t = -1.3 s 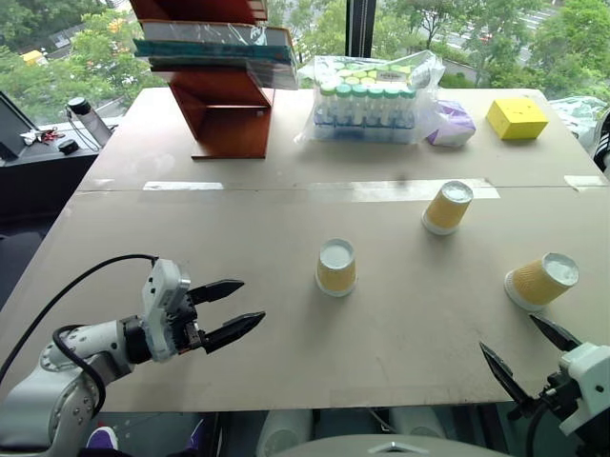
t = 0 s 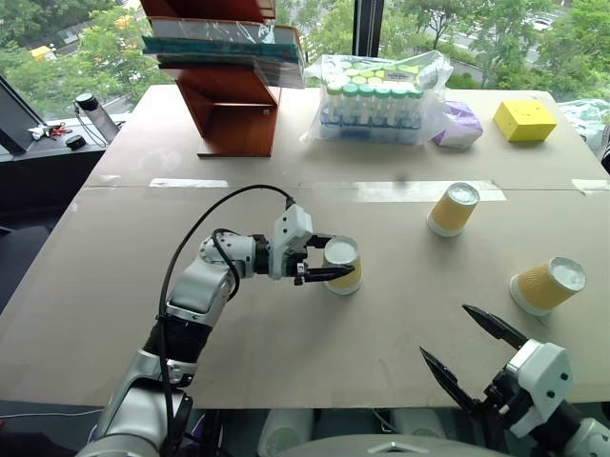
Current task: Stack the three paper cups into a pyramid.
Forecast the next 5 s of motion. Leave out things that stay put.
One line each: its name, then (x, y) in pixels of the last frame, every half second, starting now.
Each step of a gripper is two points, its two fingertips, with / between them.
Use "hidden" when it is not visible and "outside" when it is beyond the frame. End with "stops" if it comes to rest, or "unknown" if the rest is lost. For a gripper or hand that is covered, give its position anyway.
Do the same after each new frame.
yellow paper cup: (342, 266) (338, 262) (339, 259) (339, 257) (334, 257) (333, 257) (334, 256) (334, 257) stops
yellow paper cup: (546, 286) (546, 286) (546, 286) (544, 284) (539, 280) (543, 280) (446, 265) (391, 263) (376, 265) stops
left gripper: (345, 238)/(356, 268) (342, 235)/(351, 265) (342, 231)/(353, 266) (340, 234)/(350, 279) (327, 247)/(328, 300) (324, 262)/(324, 327) (278, 253)/(286, 300) (254, 262)/(264, 304) (242, 272)/(251, 317) (246, 259)/(255, 303) (252, 255)/(261, 299)
right gripper: (462, 305)/(419, 347) (460, 306)/(415, 345) (462, 305)/(416, 343) (494, 289)/(449, 315) (543, 267)/(507, 273) (565, 260)/(536, 258) (464, 239)/(432, 255) (396, 234)/(374, 260) (378, 229)/(354, 268) (435, 180)/(401, 217) (461, 177)/(430, 193)

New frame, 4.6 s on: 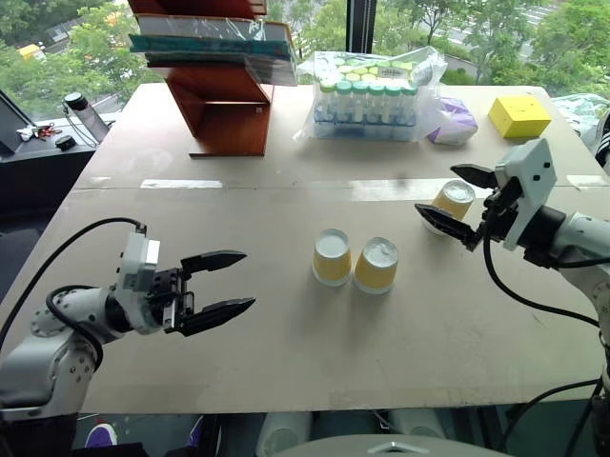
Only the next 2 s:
yellow paper cup: (449, 207) (445, 207) (447, 203) (379, 210) (358, 227)
left gripper: (248, 255)/(256, 299) (254, 255)/(262, 299) (253, 250)/(264, 294) (256, 243)/(269, 286) (263, 243)/(278, 284)
right gripper: (450, 168)/(414, 204) (464, 180)/(434, 190) (463, 179)/(436, 190) (386, 174)/(365, 205) (356, 190)/(341, 227)

